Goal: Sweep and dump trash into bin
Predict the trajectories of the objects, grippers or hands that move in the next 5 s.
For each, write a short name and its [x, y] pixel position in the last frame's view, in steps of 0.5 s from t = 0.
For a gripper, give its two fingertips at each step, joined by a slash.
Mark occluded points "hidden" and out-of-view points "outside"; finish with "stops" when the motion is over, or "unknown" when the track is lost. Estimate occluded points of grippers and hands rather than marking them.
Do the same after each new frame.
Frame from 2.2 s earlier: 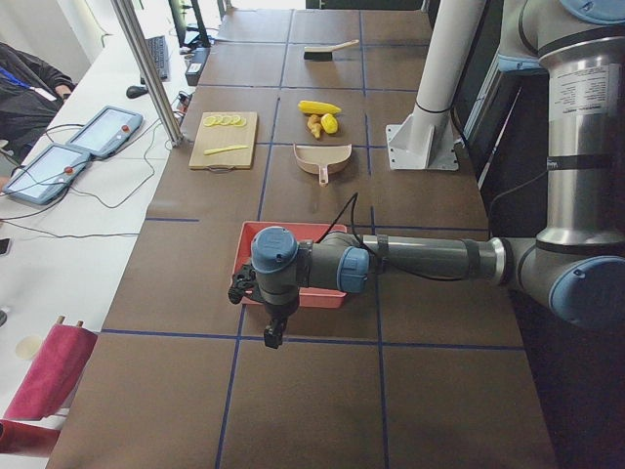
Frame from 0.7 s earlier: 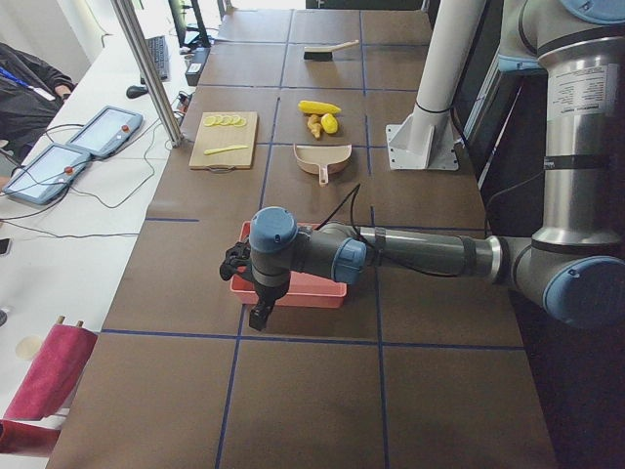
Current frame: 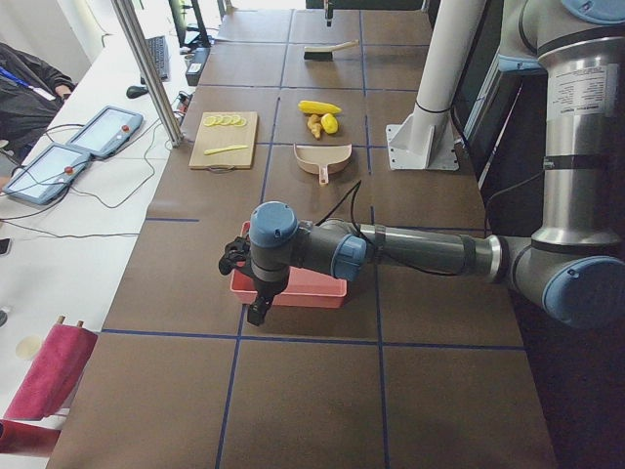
robot's left gripper: [260, 321]/[278, 290] [260, 321]/[278, 290] [257, 319]/[275, 289] [254, 319]/[273, 290] [254, 319]/[273, 290] [254, 319]/[273, 290] [254, 309]/[273, 279] [241, 255]/[263, 232] [250, 190]/[276, 177] [275, 161]/[301, 153] [299, 163]/[323, 160]
robot's right gripper: [329, 26]/[327, 18] [335, 41]/[335, 32] [340, 48]/[339, 39] [342, 51]/[340, 42] [343, 53]/[342, 47] stops

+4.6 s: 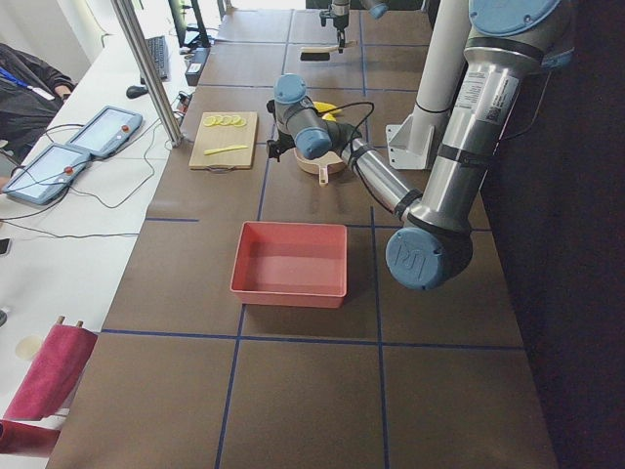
hand brush with black bristles: [323, 52] [323, 52] [323, 52] [323, 52] [323, 52] [323, 52] [322, 53] [321, 54] [323, 59] [323, 70] [322, 81]
robot's left gripper: [279, 160]/[305, 153] [302, 164]/[327, 161] [312, 170]/[336, 168] [315, 177]/[338, 174] [318, 179]/[339, 177] [323, 179]/[331, 178] [319, 178]/[327, 177] [312, 178]/[319, 179] stops
robot's right gripper: [340, 52]/[340, 50] [340, 52]/[340, 50] [340, 52]/[340, 50] [340, 52]/[340, 50] [340, 52]/[340, 50] [340, 52]/[340, 50] [340, 52]/[340, 50] [339, 54]/[338, 51] [340, 56]/[339, 54] [343, 70]/[342, 67] [340, 81]/[340, 78]

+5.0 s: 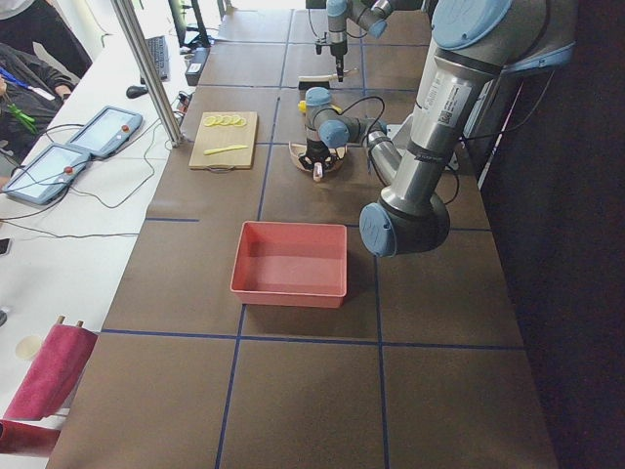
hand brush with black bristles: [322, 81] [324, 93] [325, 106] [326, 114] [327, 118] hidden hidden hidden hidden hidden hidden
yellow corn cob: [318, 107] [318, 111] [318, 115] [318, 122] [318, 128] [318, 135] [318, 138] [317, 140] stops
robot's right gripper: [340, 81]/[340, 78] [344, 94]/[343, 91] [346, 106]/[346, 103] [346, 117]/[346, 114] [350, 122]/[350, 119] [351, 127]/[352, 124] [351, 132]/[351, 129] [352, 136]/[353, 132] stops

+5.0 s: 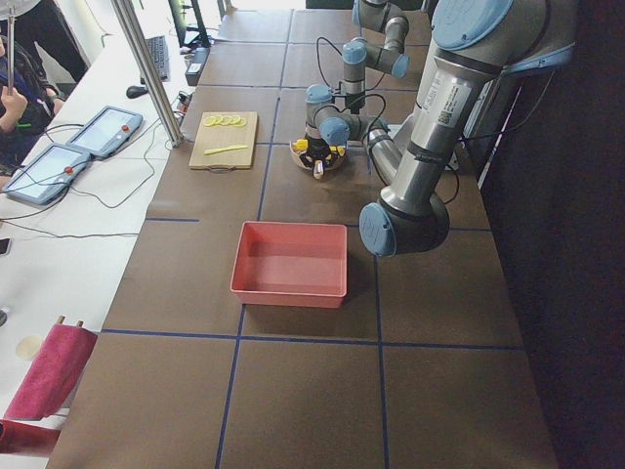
beige dustpan: [318, 156] [318, 157] [316, 154] [312, 149] [303, 145] [287, 143] [285, 167] [283, 192] [279, 219] [275, 247] [279, 259]
yellow corn cob: [316, 145] [316, 144] [314, 140] [310, 134] [301, 130] [283, 128] hidden hidden hidden [270, 235] [275, 238]
toy ginger root: [309, 152] [309, 152] [306, 149] [302, 145] [294, 142] [277, 142] [271, 167] [265, 193] [261, 220] [257, 247] [272, 255]
robot's left gripper: [315, 174]/[322, 174] [315, 175]/[322, 175] [315, 174]/[323, 174] [314, 169]/[322, 169] [308, 162]/[316, 161] [296, 163]/[304, 161] [288, 186]/[297, 184] [284, 222]/[294, 221] [280, 257]/[290, 256] [271, 280]/[282, 280] [263, 295]/[274, 296]
robot's right gripper: [354, 138]/[354, 134] [353, 124]/[353, 121] [346, 115]/[347, 112] [341, 110]/[341, 106] [343, 111]/[343, 107] [345, 112]/[345, 109] stops

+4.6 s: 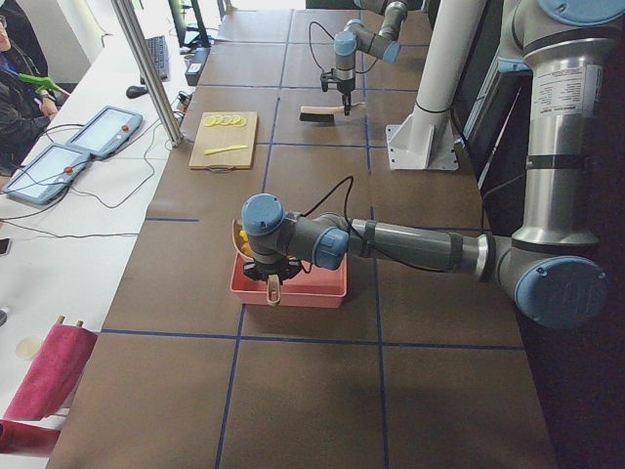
beige dustpan: [274, 252] [281, 260] [287, 268] [293, 276] [290, 257] [287, 236] [285, 215] [292, 194] [301, 173] [309, 160] [315, 160]
yellow corn cob: [270, 235] [276, 239] [282, 243] [288, 246] stops
toy ginger root: [257, 252] [275, 255] [293, 258] [311, 262] [315, 265] [317, 267] stops
robot's left gripper: [270, 283]/[281, 282] [262, 298]/[273, 299] [267, 301]/[279, 304] [272, 302]/[284, 305] [270, 302]/[283, 305] [274, 286]/[286, 288] [276, 248]/[288, 249] [276, 214]/[287, 214] [295, 189]/[304, 189] [310, 180]/[319, 180] [316, 180]/[324, 180]

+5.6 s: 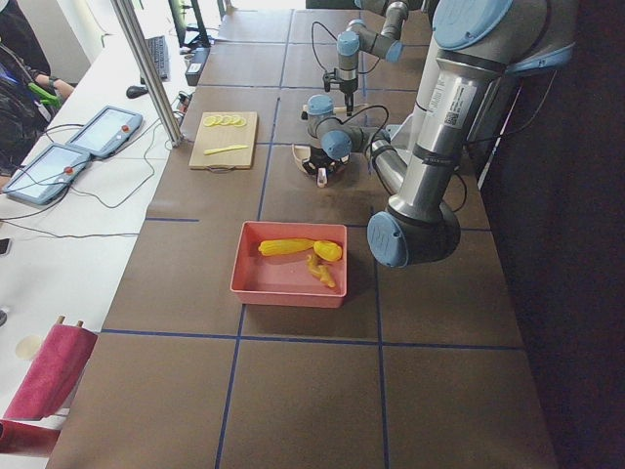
hand brush with black bristles: [328, 112] [328, 112] [328, 112] [328, 112] [328, 112] [328, 112] [327, 112] [326, 111] [324, 110] [318, 102] [311, 92]
robot's left gripper: [319, 180]/[327, 180] [321, 179]/[329, 179] [319, 178]/[330, 178] [311, 171]/[334, 171] [308, 158]/[333, 159] [289, 166]/[313, 162] [277, 206]/[297, 192] [281, 259]/[295, 237] [297, 312]/[307, 284] [304, 346]/[312, 310] [307, 352]/[315, 316]
robot's right gripper: [348, 115]/[348, 111] [348, 115]/[348, 111] [348, 115]/[348, 111] [348, 115]/[348, 111] [347, 115]/[347, 111] [347, 114]/[347, 111] [346, 114]/[346, 111] [346, 114]/[345, 110] [345, 114]/[345, 110] [343, 113]/[343, 109] [335, 102]/[335, 99]

